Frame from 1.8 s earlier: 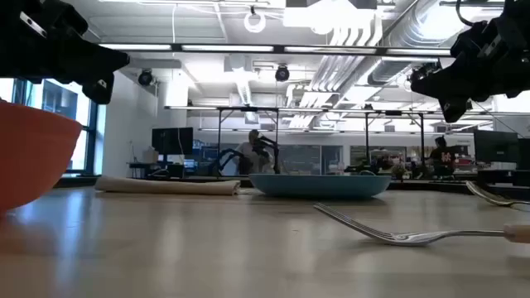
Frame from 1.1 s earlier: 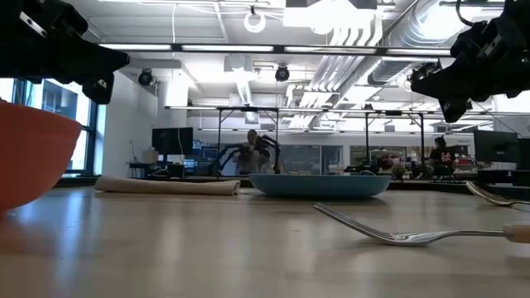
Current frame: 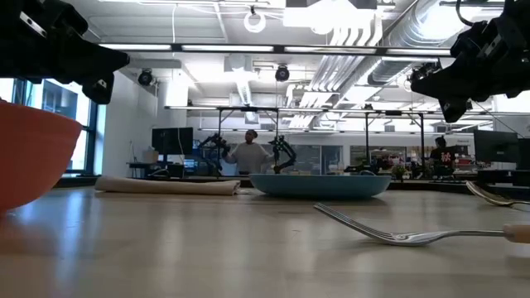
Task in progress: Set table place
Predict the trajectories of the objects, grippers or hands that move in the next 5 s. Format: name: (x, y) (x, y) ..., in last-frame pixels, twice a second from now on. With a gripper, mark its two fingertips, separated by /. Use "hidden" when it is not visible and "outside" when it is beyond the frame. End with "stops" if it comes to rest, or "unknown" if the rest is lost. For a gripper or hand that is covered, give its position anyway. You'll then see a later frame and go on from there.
red bowl: (33, 154) (33, 154) (33, 154) (33, 154) (33, 154) (33, 154) (33, 154) (33, 153) (61, 143) (193, 89) (244, 62)
robot's left gripper: (130, 60)/(129, 60) (131, 59)/(131, 59) (144, 73)/(144, 73) (157, 82)/(157, 82) (122, 87)/(122, 87) (56, 100)/(56, 98) (28, 121)/(15, 109) (6, 166)/outside (15, 170)/(14, 169) (200, 74)/(200, 74) (226, 60)/(226, 60)
robot's right gripper: (413, 88)/(413, 88) (413, 88)/(413, 88) (413, 88)/(413, 88) (410, 84)/(410, 84) (409, 59)/(409, 59) (408, 62)/(408, 62) (407, 61)/(406, 66) (406, 60)/(404, 74) (406, 62)/(404, 71) (386, 39)/(386, 39) (302, 35)/(303, 36)

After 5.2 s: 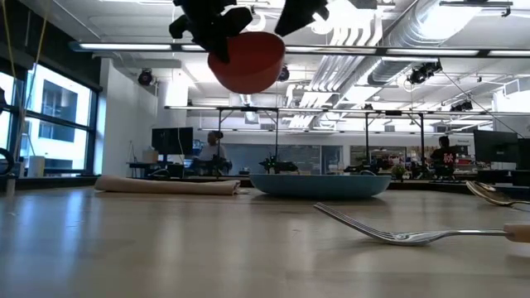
red bowl: (247, 62) (238, 71) (245, 63) (257, 53) (259, 52) (256, 55) (256, 58) (272, 63) (321, 82) (324, 111) (317, 142)
robot's left gripper: (226, 61)/(226, 61) (223, 63)/(223, 63) (227, 60)/(227, 60) (237, 52)/(237, 52) (240, 52)/(240, 52) (240, 52)/(240, 52) (238, 54)/(238, 54) (238, 52)/(242, 52) (221, 13)/(232, 14) (175, 7)/(188, 7) (173, 21)/(186, 21)
robot's right gripper: (278, 32)/(282, 35) (271, 53)/(279, 56) (317, 33)/(325, 35) (301, 24)/(312, 22) (298, 26)/(312, 24) (285, 25)/(298, 26) (279, 55)/(289, 54) (289, 60)/(289, 60) (330, 80)/(330, 80) (322, 105)/(322, 105) (334, 149)/(334, 149)

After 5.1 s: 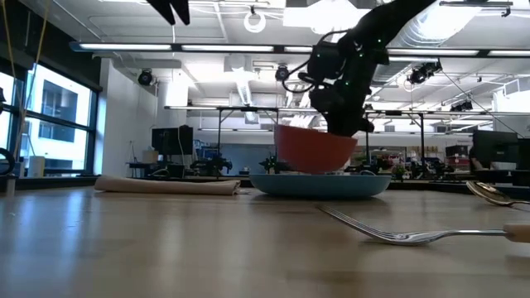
red bowl: (315, 150) (318, 162) (319, 166) stops
gold spoon with green handle: (502, 197) (502, 197) (502, 197) (502, 197) (502, 197) (502, 197) (502, 197) (469, 161) (431, 120) hidden (338, 5)
robot's left gripper: (173, 23)/(186, 23) (173, 24)/(186, 24) (173, 24)/(186, 24) (173, 24)/(186, 24) (174, 24)/(185, 24) (174, 24)/(186, 24) (174, 24)/(186, 25) (174, 24)/(186, 24) (205, 17)/(217, 13) outside (328, 3)/outside
robot's right gripper: (331, 153)/(331, 153) (335, 166)/(335, 166) (336, 166)/(339, 167) (365, 123)/(371, 124) (472, 100)/(487, 101) outside (528, 211)/outside outside (380, 42)/(380, 42) outside outside

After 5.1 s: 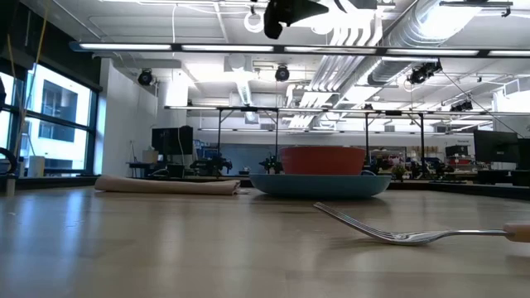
gold spoon with green handle: (338, 5) (331, 8) (324, 11) (293, 20) (272, 76) (291, 108) (289, 121) (287, 135) (286, 144) stops
robot's left gripper: (328, 5)/outside (325, 11)/outside (332, 9)/(333, 8) (295, 44)/(295, 44) (264, 82)/(264, 82) (268, 113)/(268, 113) (263, 146)/(263, 146) (260, 149)/(260, 149) (262, 150)/(264, 148) (272, 140)/(278, 134) (275, 71)/(278, 65)

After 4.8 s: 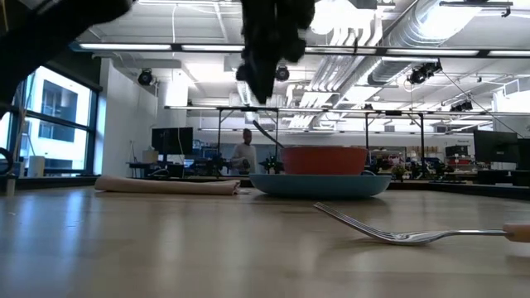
silver fork with wooden handle: (437, 233) (437, 233) (437, 232) (435, 231) (429, 231) (422, 231) (422, 231) (416, 227) (397, 185) (371, 120) (344, 55)
robot's left gripper: (263, 106)/(268, 101) (325, 52)/(322, 39) (358, 132)/(351, 123) (367, 197)/(356, 209) (353, 218)/(344, 227) (331, 220)/(316, 228) (326, 237)/(314, 249) (317, 243)/(316, 247) (293, 174)/(292, 176) (275, 99)/(275, 99) (271, 70)/(271, 69)
robot's right gripper: outside outside outside outside outside outside outside outside outside outside/(431, 0) (401, 29)/(400, 46)

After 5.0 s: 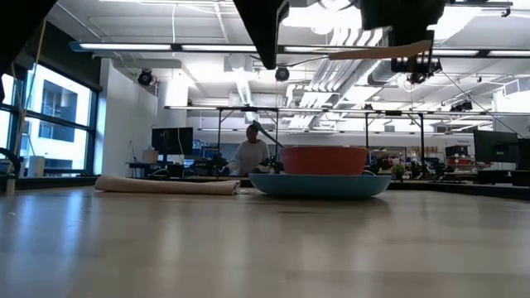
silver fork with wooden handle: (344, 55) (345, 51) (345, 46) (347, 43) (348, 60) (377, 84) (413, 84) (431, 172) (426, 181) (421, 184) (417, 184)
robot's left gripper: (271, 70)/(271, 69) (271, 67)/(271, 66) (271, 65)/(270, 64) (272, 64)/(271, 64) (272, 64)/(271, 64) (262, 13)/(269, 8) outside (219, 8)/(222, 7) stops
robot's right gripper: (401, 29)/(400, 46) (355, 31)/(353, 50) (360, 29)/(358, 49) (395, 20)/(392, 43) (395, 59)/(394, 62) (376, 102)/(376, 102) (396, 88)/(396, 90) (424, 177)/(425, 179) (426, 198)/(427, 199) (423, 199)/(426, 201) (417, 194)/(424, 200)

